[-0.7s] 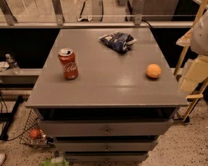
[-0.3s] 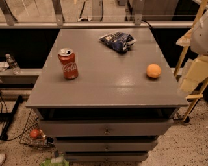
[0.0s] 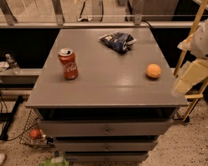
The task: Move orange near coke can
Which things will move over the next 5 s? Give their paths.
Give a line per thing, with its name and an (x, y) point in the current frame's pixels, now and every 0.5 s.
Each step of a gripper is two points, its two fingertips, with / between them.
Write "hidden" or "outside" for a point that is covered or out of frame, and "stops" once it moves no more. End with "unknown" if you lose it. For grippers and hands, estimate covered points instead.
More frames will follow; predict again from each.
orange: (154, 71) (154, 71) (154, 71) (154, 71) (154, 71) (154, 71) (152, 68) (150, 64) (148, 59) (140, 59) (122, 56)
robot gripper: (175, 94)/(178, 46) (158, 86)/(166, 51) (151, 82)/(162, 52) (151, 80)/(162, 52) (151, 82)/(162, 55) (150, 79)/(154, 63) (149, 75)/(150, 63) (147, 71)/(149, 58) (145, 67)/(147, 54) (138, 66)/(139, 53) (120, 63)/(122, 50)

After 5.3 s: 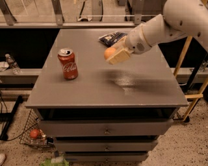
orange: (111, 54) (100, 60) (92, 64) (86, 67) (85, 70) (83, 72) stops
robot gripper: (109, 62)/(111, 49) (98, 67)/(100, 54) (90, 71)/(92, 58) (85, 74)/(87, 61) (83, 77)/(85, 64) (81, 79)/(83, 67) (80, 79)/(82, 67) (80, 82)/(82, 65) (82, 87)/(85, 59) (89, 86)/(92, 56) (105, 84)/(109, 52)

